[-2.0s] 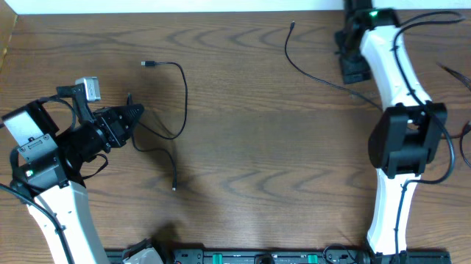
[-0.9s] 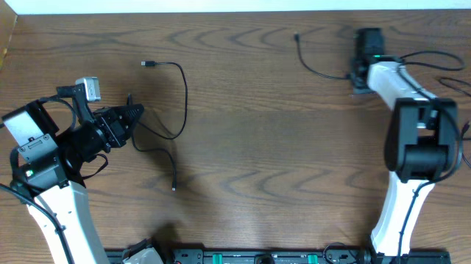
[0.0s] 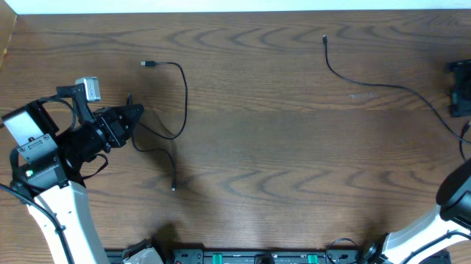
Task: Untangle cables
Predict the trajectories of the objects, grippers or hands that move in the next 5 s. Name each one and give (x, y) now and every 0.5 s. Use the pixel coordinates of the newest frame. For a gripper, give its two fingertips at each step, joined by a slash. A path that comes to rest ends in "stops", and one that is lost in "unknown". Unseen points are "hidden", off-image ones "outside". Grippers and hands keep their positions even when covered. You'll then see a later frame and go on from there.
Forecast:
robot's right gripper: (448, 72)/(450, 104) (422, 99)/(419, 125) (442, 122)/(435, 147) (458, 126)/(452, 147) (458, 142)/(458, 142) (448, 126)/(448, 126) (372, 92)/(372, 92) (326, 98)/(345, 90) (327, 91)/(342, 86) (327, 53)/(351, 47) (322, 55)/(344, 49)

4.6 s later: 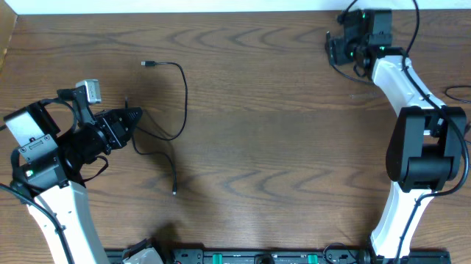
long black cable: (403, 90) (403, 91) (403, 91) (403, 92) (401, 101) (399, 110) stops
robot's right gripper: (327, 43)/(352, 36) (321, 59)/(343, 53) (326, 60)/(335, 58) (327, 70)/(333, 69) (328, 74)/(328, 74) (321, 96)/(323, 96) (311, 102)/(323, 102) (303, 97)/(313, 97) (333, 103)/(338, 103) (328, 95)/(342, 93) (308, 98)/(322, 92)

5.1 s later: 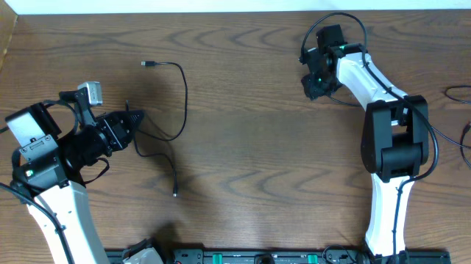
long black cable: (398, 112) (398, 116) (397, 120) (406, 117) (406, 116) (406, 116) (406, 116) (406, 116) (407, 117) (407, 118) (408, 123)
robot's right gripper: (307, 97)/(321, 91) (311, 94)/(311, 94) (312, 105)/(312, 105) (412, 49)/(412, 49) outside (357, 81)/(374, 80) (325, 67)/(336, 68) (314, 63)/(328, 67) (310, 55)/(324, 60) (328, 65)/(344, 69) (330, 70)/(354, 76)

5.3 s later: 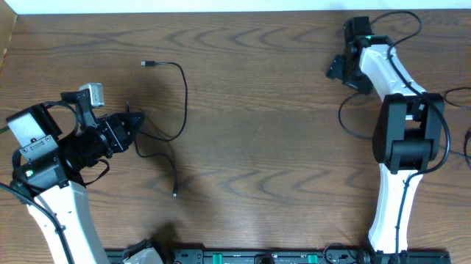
long black cable: (408, 127) (406, 135) (407, 140) (409, 144) (418, 133) (441, 119) (459, 128) (457, 129) (451, 122) stops
robot's left gripper: (140, 115)/(141, 115) (140, 115)/(141, 115) (141, 117)/(142, 117) (142, 118)/(143, 118) (142, 118)/(143, 118) (142, 118)/(143, 118) (142, 119)/(143, 118) (143, 120)/(144, 119) (143, 120)/(144, 119) (140, 120)/(141, 120) (128, 126)/(129, 126)
robot's right gripper: (338, 77)/(363, 89) (354, 113)/(378, 132) (358, 117)/(372, 136) (368, 129)/(368, 129) (396, 106)/(396, 106) outside outside outside outside outside (387, 47)/(409, 62)

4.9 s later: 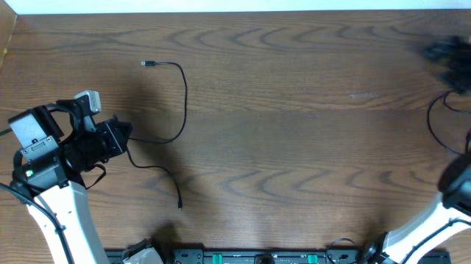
short black USB cable: (158, 130) (170, 103) (204, 110) (202, 109) (199, 109) (195, 110) (192, 110) (207, 102) (259, 89) hidden hidden
robot's left gripper: (127, 126)/(128, 126) (170, 88)/(171, 89) (204, 85)/(204, 86) (204, 86)/(205, 87) (204, 86)/(205, 87) (204, 84)/(205, 85) (200, 76)/(209, 93) (163, 59)/(191, 64) (114, 107)/(146, 90) (112, 118)/(144, 101) (113, 124)/(146, 106)
robot's right gripper: (419, 47)/(438, 70) (292, 79)/(316, 68) (237, 106)/(241, 72) (216, 121)/(204, 83) (209, 133)/(192, 94) (197, 153)/(178, 120) (189, 137)/(189, 137) (204, 121)/(204, 121) (302, 52)/(302, 52) outside outside

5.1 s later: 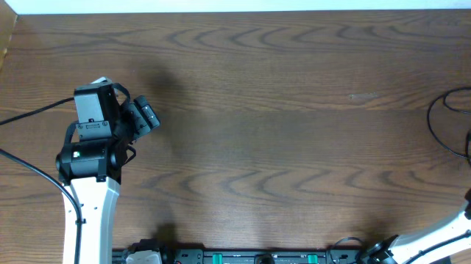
robot's right gripper: outside outside outside outside (410, 21)/(413, 56) (319, 30)/(349, 44) (311, 24)/(351, 25) (336, 23)/(381, 26) (357, 27)/(411, 37) (381, 92)/(438, 101) (415, 177)/(470, 184)

